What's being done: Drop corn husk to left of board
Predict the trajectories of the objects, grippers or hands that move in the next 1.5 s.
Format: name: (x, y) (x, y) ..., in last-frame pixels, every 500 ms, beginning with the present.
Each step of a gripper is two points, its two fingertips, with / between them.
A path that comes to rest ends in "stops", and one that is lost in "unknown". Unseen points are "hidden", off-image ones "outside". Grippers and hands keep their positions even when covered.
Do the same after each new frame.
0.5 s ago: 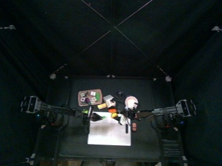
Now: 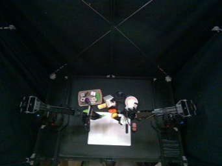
green corn husk: (103, 116) (98, 114) hidden hidden
robot's left gripper: (101, 116)/(101, 118) (94, 114)/(94, 116) (88, 120)/(88, 122) (87, 121)/(86, 125)

